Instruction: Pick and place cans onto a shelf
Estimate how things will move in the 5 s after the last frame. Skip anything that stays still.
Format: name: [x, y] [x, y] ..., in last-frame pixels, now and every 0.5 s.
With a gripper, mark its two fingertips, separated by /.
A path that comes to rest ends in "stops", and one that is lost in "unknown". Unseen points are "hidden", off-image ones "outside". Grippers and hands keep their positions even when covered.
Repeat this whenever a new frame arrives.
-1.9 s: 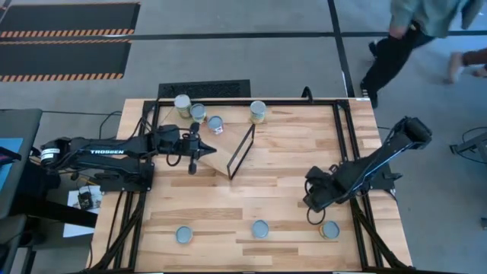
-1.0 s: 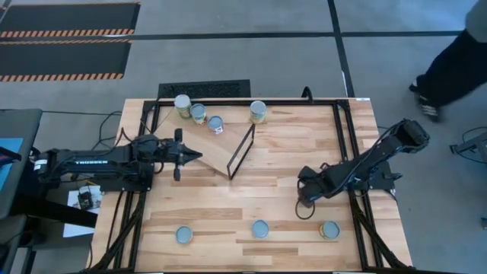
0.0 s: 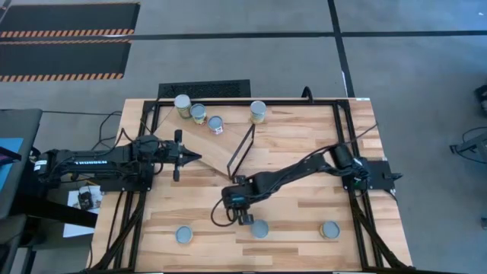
teal can: hidden hidden [231, 202] [231, 202] [231, 202] [231, 202] [231, 202] [230, 202] [214, 193] [216, 176] [224, 158]
robot's left gripper: [201, 157]/[201, 157] [201, 159]/[201, 159] [202, 162]/[202, 162] [205, 175]/[205, 175] [214, 190]/[214, 190] [220, 202]/[220, 203] [229, 205]/[229, 210] [228, 207]/[228, 207] [218, 201]/[218, 201] [205, 169]/[205, 169] [226, 145]/[226, 145]
robot's right gripper: [235, 206]/[235, 206] [237, 210]/[235, 203] [256, 192]/[256, 192] [268, 157]/[268, 157] [274, 152]/[274, 152] stops

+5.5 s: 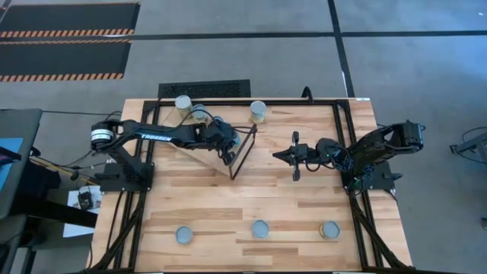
robot's left gripper: [235, 143]/[235, 143] [236, 140]/[236, 140] [235, 140]/[235, 140] [234, 139]/[236, 142] [228, 130]/[229, 131] [219, 152]/[219, 153] [215, 176]/[215, 176] [210, 196]/[210, 197] [236, 222]/[236, 223] [253, 233]/[251, 238] [256, 229]/[254, 234]
robot's right gripper: [273, 155]/[273, 155] [273, 155]/[273, 155] [273, 155]/[273, 155] [273, 155]/[273, 155] [273, 155]/[273, 155] [273, 156]/[273, 155] [265, 158]/[265, 157] [255, 161]/[255, 161] [255, 164]/[255, 164] [256, 172]/[256, 171] [256, 172]/[256, 172]

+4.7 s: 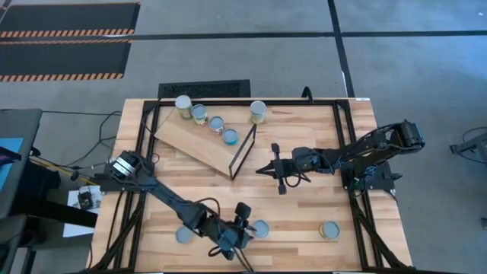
red can: [260, 229] [256, 224] [234, 212] [200, 167] [192, 143] [189, 128] stops
robot's left gripper: [255, 231]/[253, 237] [254, 230]/[254, 231] [233, 220]/[233, 220] [202, 172]/[202, 172] [194, 135]/[194, 135] [193, 128]/[193, 128] [196, 129]/[196, 129] stops

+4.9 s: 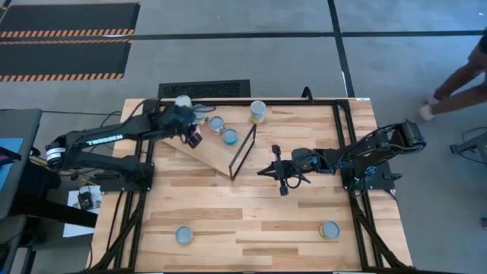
yellow can: [330, 230] [330, 230] hidden hidden hidden hidden hidden hidden [228, 206] [228, 206] [224, 202]
robot's left gripper: [194, 122]/[197, 125] [213, 163]/[213, 163] [209, 183]/[209, 183] [208, 182]/[208, 183] [208, 182]/[208, 183] [207, 182]/[207, 182] [207, 182]/[207, 182] [207, 182]/[207, 183] [206, 190]/[206, 190] [218, 206]/[218, 206] [227, 214]/[226, 220]
robot's right gripper: [258, 175]/[258, 174] [258, 175]/[258, 175] [286, 209]/[286, 208] [327, 232]/[331, 227] [326, 238]/[331, 232] [296, 231]/[296, 230] [243, 217]/[243, 216] [232, 216]/[231, 212] [251, 221]/[250, 219] [258, 206]/[258, 206] [266, 186]/[266, 185]

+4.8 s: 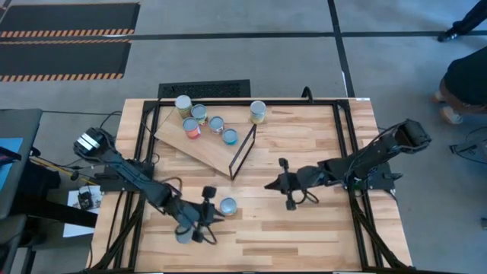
yellow can: [228, 206] [218, 195] [208, 183] [210, 141] stops
robot's left gripper: [224, 217]/[224, 219] [229, 210]/[228, 216] [212, 188]/[212, 188] [215, 147]/[215, 147] [213, 144]/[213, 144] [214, 141]/[214, 142] [215, 140]/[215, 140] [213, 139]/[215, 141] [212, 140]/[214, 142] [211, 139]/[213, 141] [215, 143]/[216, 146]

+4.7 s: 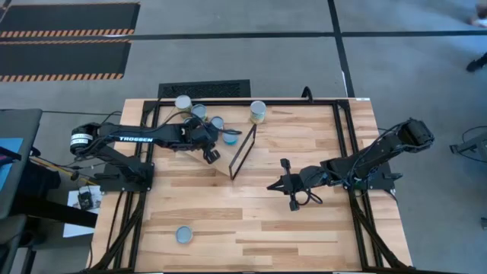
orange can: [184, 234] [184, 234] [184, 234] hidden hidden hidden [198, 211] [215, 178] [217, 168] [219, 157] [221, 151]
robot's left gripper: [212, 138]/[214, 141] [215, 150]/[217, 154] [208, 200]/[208, 202] [198, 232]/[198, 232] [188, 239]/[189, 246] [185, 237]/[186, 240] [200, 216]/[200, 216] [216, 181]/[216, 181] [219, 161]/[219, 161] [222, 157]/[223, 158] [222, 152]/[223, 153]

